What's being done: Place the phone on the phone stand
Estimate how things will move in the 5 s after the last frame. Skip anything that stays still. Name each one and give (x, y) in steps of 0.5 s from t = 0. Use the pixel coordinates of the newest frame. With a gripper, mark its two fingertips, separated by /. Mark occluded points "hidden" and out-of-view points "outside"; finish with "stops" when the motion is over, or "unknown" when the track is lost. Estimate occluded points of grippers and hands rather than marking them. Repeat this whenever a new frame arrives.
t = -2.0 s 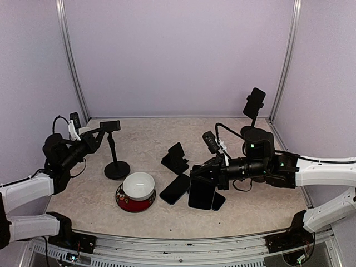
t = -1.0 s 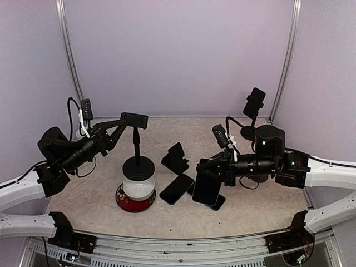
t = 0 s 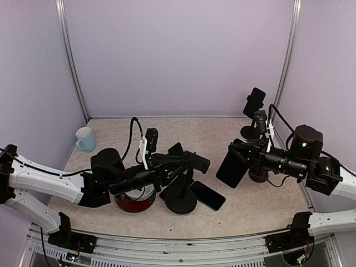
black phone with silver back: (234, 164) (236, 167) (234, 169) (233, 171) (231, 171) (230, 171) (229, 172) (232, 171) (225, 177) (221, 180) (219, 181)
black clamp phone stand with round base: (187, 184) (195, 196) (191, 199) (186, 201) (184, 206) (181, 211) stops
robot's left gripper: (183, 158)/(186, 161) (191, 173)/(194, 176) (185, 179)/(189, 182) (180, 180)/(184, 184) (178, 183)/(182, 187) (170, 170)/(180, 178) (162, 162)/(174, 173) (159, 160)/(172, 175) (152, 153)/(158, 173) (166, 188)/(165, 204) (170, 193)/(169, 204)
robot's right gripper: (230, 146)/(231, 146) (231, 150)/(232, 149) (231, 154)/(232, 153) (228, 155)/(229, 155) (226, 155)/(227, 154) (226, 155)/(226, 155) (224, 157)/(224, 156) (227, 155)/(228, 154) (218, 161)/(219, 160) (212, 166)/(212, 165) (210, 167)/(210, 166)

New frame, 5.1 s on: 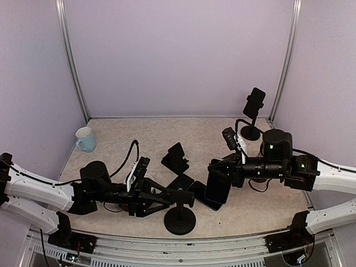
black phone with silver back: (219, 181) (218, 181) (214, 184) (202, 192) (197, 193) (194, 194) (191, 199) (189, 197) (187, 197) (188, 195) (191, 195)
black clamp phone stand with round base: (180, 212) (180, 212) (183, 211) (189, 208) (192, 206) (191, 209) (190, 211) (188, 211) (186, 210) stops
robot's left gripper: (171, 193)/(169, 204) (172, 194)/(171, 200) (173, 194)/(173, 198) (181, 188)/(182, 193) (187, 189)/(187, 193) (188, 191)/(188, 195) (186, 194)/(186, 199) (185, 193)/(185, 198) (181, 192)/(181, 197) stops
robot's right gripper: (209, 168)/(210, 167) (208, 168)/(209, 167) (208, 169)/(208, 168) (201, 181)/(200, 180) (184, 182)/(184, 181) (183, 186)/(182, 184) (180, 191)/(179, 190) (180, 189)/(180, 188) (177, 188)/(176, 187) (178, 187)/(178, 185) (183, 186)/(182, 184)

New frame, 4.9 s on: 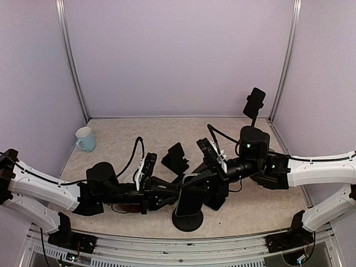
black phone with silver back: (191, 195) (191, 194) (189, 189) (185, 188) (185, 187) (186, 187) (186, 187) (187, 187) (188, 188) stops
robot's left gripper: (180, 190)/(180, 194) (177, 190)/(178, 194) (176, 188)/(177, 193) (174, 186)/(175, 191) (173, 184)/(176, 193) (173, 177)/(176, 194) (172, 174)/(176, 195) (171, 173)/(175, 194) (170, 172)/(175, 193) (169, 172)/(175, 192) (172, 173)/(179, 193)
robot's right gripper: (182, 186)/(182, 184) (183, 186)/(183, 184) (180, 179)/(179, 178) (174, 178)/(174, 177) (173, 177)/(173, 176) (174, 177)/(174, 176) (175, 177)/(175, 176) (176, 177)/(175, 174) (177, 179)/(178, 169) (182, 183)/(185, 170) (189, 177)/(194, 161)

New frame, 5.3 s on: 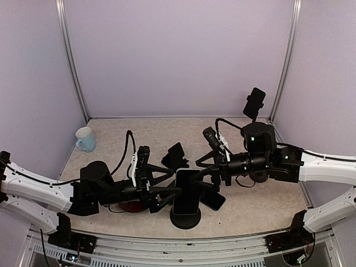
black phone with silver back: (187, 192) (187, 192) (186, 189) (185, 188) (175, 180) (173, 180) (171, 180) (168, 179) (166, 181) (167, 186) (165, 195)
black clamp phone stand with round base: (186, 206) (186, 206) (185, 205) (184, 204) (171, 198) (169, 198) (167, 198) (164, 197) (164, 198) (164, 200) (163, 204)
robot's left gripper: (173, 172)/(181, 191) (179, 172)/(185, 183) (180, 174)/(182, 177) (180, 173)/(182, 176) (169, 163)/(171, 166) (166, 162)/(169, 165) (166, 162)/(168, 166) (164, 160)/(166, 164) (158, 160)/(160, 163) (163, 166)/(165, 170) (156, 161)/(159, 167)
robot's right gripper: (190, 179)/(197, 163) (196, 176)/(204, 161) (200, 172)/(209, 157) (200, 172)/(210, 156) (201, 171)/(213, 156) (202, 172)/(213, 157) (201, 174)/(212, 159) (200, 174)/(212, 159) (200, 173)/(211, 159) (197, 176)/(208, 162) (193, 180)/(202, 167)

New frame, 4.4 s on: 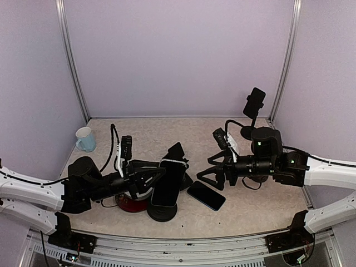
black phone with silver back: (168, 183) (166, 193) (161, 205) hidden hidden hidden hidden hidden hidden (153, 216) (155, 206)
black clamp phone stand with round base: (165, 199) (164, 203) (162, 209) (155, 234) (150, 253) (150, 253) (151, 251) (158, 241) (171, 213) (180, 192) (183, 186)
robot's left gripper: (163, 165)/(164, 169) (160, 164)/(162, 169) (153, 162)/(158, 171) (144, 159)/(150, 169) (142, 170)/(149, 179) (132, 168)/(138, 176) (133, 169)/(140, 177) (129, 163)/(137, 176) (128, 160)/(138, 176) (129, 157)/(140, 176) (141, 163)/(153, 185)
robot's right gripper: (198, 175)/(209, 161) (195, 179)/(205, 165) (186, 182)/(195, 169) (185, 189)/(191, 175) (166, 245)/(167, 224) (157, 245)/(160, 225) (155, 240)/(155, 235) (166, 232)/(167, 228) (182, 200)/(183, 198) (214, 172)/(215, 172) (226, 167)/(227, 167)

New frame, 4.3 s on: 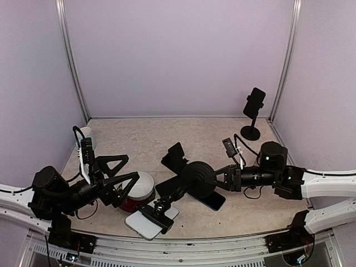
black phone with silver back: (152, 219) (155, 209) (157, 200) (160, 190) (163, 180) (164, 174) (165, 172) (160, 174) (152, 178) (144, 181) (136, 184)
black clamp phone stand with round base: (179, 194) (182, 188) (186, 181) (189, 175) (192, 169) (194, 165) (193, 164) (186, 175) (176, 190) (162, 199) (149, 208)
robot's left gripper: (128, 157)/(138, 174) (139, 161)/(150, 183) (140, 159)/(152, 180) (141, 160)/(157, 178) (141, 160)/(158, 177) (149, 164)/(165, 180) (150, 162)/(162, 175) (149, 161)/(161, 175) (143, 161)/(156, 174) (127, 145)/(134, 149) (121, 147)/(134, 156)
robot's right gripper: (205, 178)/(206, 177) (225, 166)/(227, 166) (227, 166)/(229, 166) (228, 162)/(230, 162) (224, 162)/(225, 162) (223, 163)/(224, 164) (222, 164)/(224, 164) (222, 164)/(223, 165) (219, 159)/(223, 162) (222, 155)/(227, 157) (213, 168)/(220, 165)

